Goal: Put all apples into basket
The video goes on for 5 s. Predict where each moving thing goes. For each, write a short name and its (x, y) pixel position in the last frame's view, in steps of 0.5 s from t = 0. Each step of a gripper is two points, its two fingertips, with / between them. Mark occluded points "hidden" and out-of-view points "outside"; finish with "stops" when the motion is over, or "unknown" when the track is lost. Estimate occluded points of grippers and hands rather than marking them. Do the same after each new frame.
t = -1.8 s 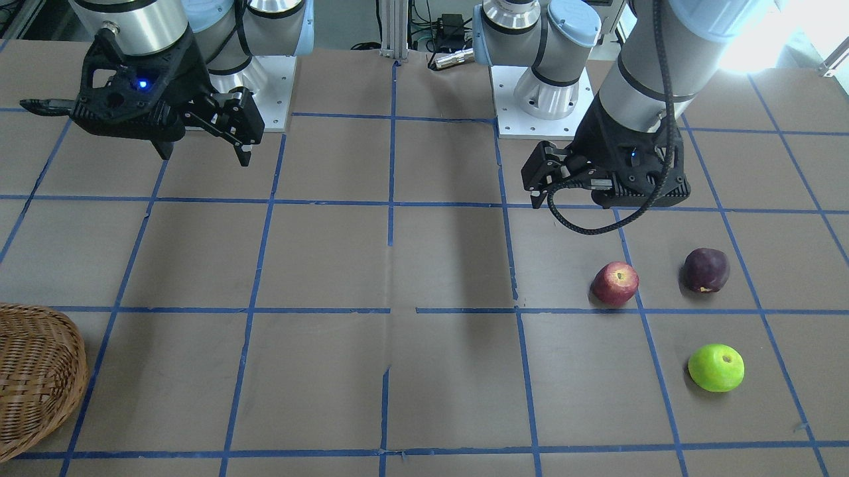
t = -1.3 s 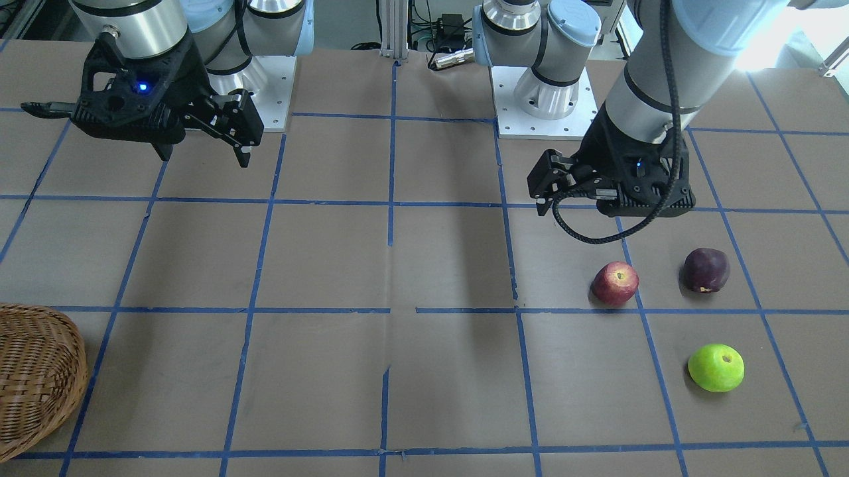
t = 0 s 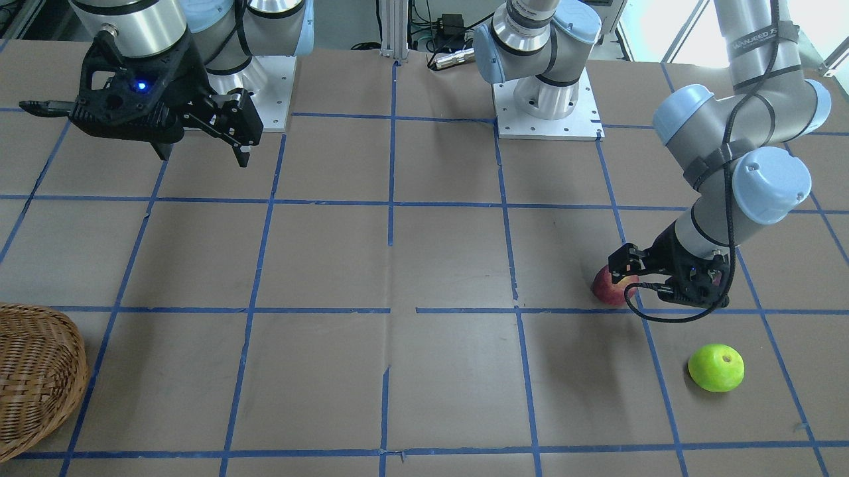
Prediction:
red apple: (616, 284) (616, 284) (612, 285) (591, 290) (520, 294) (450, 298) (385, 302) stops
robot's left gripper: (662, 287)/(613, 279) (642, 281)/(597, 273) (627, 279)/(585, 272) (607, 286)/(569, 280) (483, 299)/(443, 291) (417, 293)/(378, 288) (405, 295)/(358, 291) (494, 314)/(441, 308) (638, 299)/(582, 291) (719, 270)/(670, 258) (737, 263)/(692, 249)
robot's right gripper: (241, 161)/(169, 153) (241, 160)/(169, 153) (241, 160)/(170, 153) (243, 160)/(172, 153) (244, 161)/(173, 153) (243, 162)/(172, 154) (243, 163)/(172, 155) (255, 185)/(187, 175) (338, 239)/(281, 226) (395, 289)/(344, 282) (398, 302)/(351, 297)

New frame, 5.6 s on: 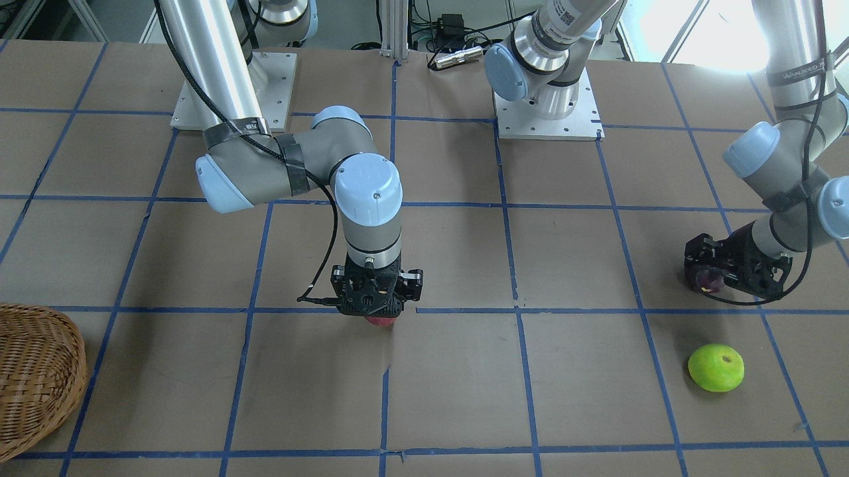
red apple: (385, 302) (328, 324) (188, 333) (36, 340) (6, 353) (19, 373) (25, 386) (23, 394) (21, 401) stops
dark purple apple: (706, 270) (688, 286) (558, 292) (411, 296) (384, 295) (381, 294) (381, 294) (381, 294) (379, 295) (359, 306) (338, 317)
green apple: (716, 367) (716, 367) (716, 367) (716, 367) (716, 367) (716, 367) (716, 367) (716, 367) (712, 366) (665, 359) (618, 352)
robot's left gripper: (722, 274)/(685, 261) (711, 286)/(672, 272) (546, 302)/(506, 291) (431, 292)/(391, 287) (401, 287)/(358, 285) (454, 298)/(402, 295) (664, 320)/(607, 308) (740, 363)/(686, 346) (740, 372)/(689, 356) (743, 375)/(693, 359) (724, 377)/(677, 361)
robot's right gripper: (396, 305)/(357, 302) (352, 323)/(308, 316) (205, 345)/(155, 337) (44, 346)/outside outside (5, 363)/outside (87, 340)/(25, 336) (298, 308)/(239, 313) (388, 291)/(336, 294) (395, 286)/(348, 290) (398, 288)/(354, 293)

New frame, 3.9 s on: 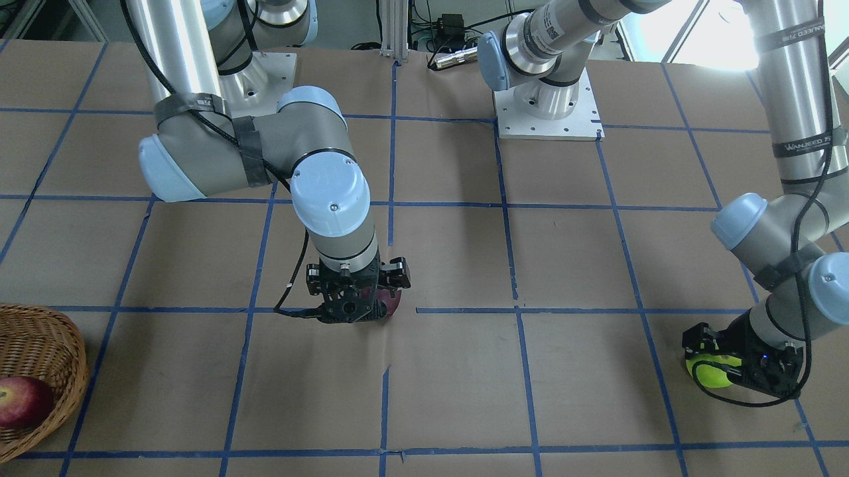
dark purple apple: (381, 294) (361, 305) (341, 316) (320, 326) hidden hidden hidden hidden hidden hidden hidden
green apple: (716, 367) (670, 360) (623, 352) (576, 345) (491, 327) (401, 307) (369, 306) (369, 316) stops
robot's left gripper: (738, 371)/(687, 355) (744, 375)/(693, 359) (729, 377)/(682, 361) (612, 353)/(567, 338) (459, 324)/(414, 316) (395, 300)/(351, 293) (397, 311)/(348, 303) (483, 334)/(428, 329) (576, 306)/(516, 300) (619, 255)/(555, 251) (628, 227)/(562, 223)
robot's right gripper: (385, 292)/(332, 295) (395, 286)/(347, 290) (398, 287)/(354, 292) (366, 308)/(325, 310) (184, 344)/(137, 344) (27, 356)/outside outside (9, 328)/outside (209, 301)/(153, 320) (373, 305)/(315, 313) (388, 318)/(334, 327)

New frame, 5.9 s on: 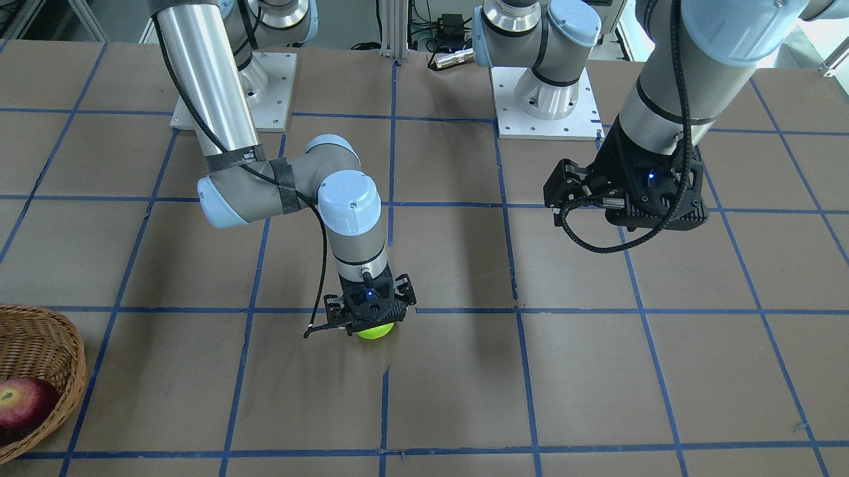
green apple: (371, 317) (291, 330) (210, 343) (167, 350) hidden hidden hidden (24, 347) stops
robot's left gripper: (624, 226)/(559, 221) (625, 225)/(559, 221) (626, 221)/(560, 216) (625, 211)/(559, 206) (635, 177)/(569, 174) (615, 168)/(553, 164) (581, 181)/(524, 176) (578, 168)/(524, 169) (600, 169)/(542, 170) (639, 145)/(573, 148) (628, 142)/(561, 139)
robot's right gripper: (395, 317)/(349, 330) (390, 322)/(349, 334) (300, 339)/(252, 349) (126, 360)/(66, 373) outside outside outside outside (13, 275)/outside (120, 245)/(55, 231) (182, 210)/(118, 197)

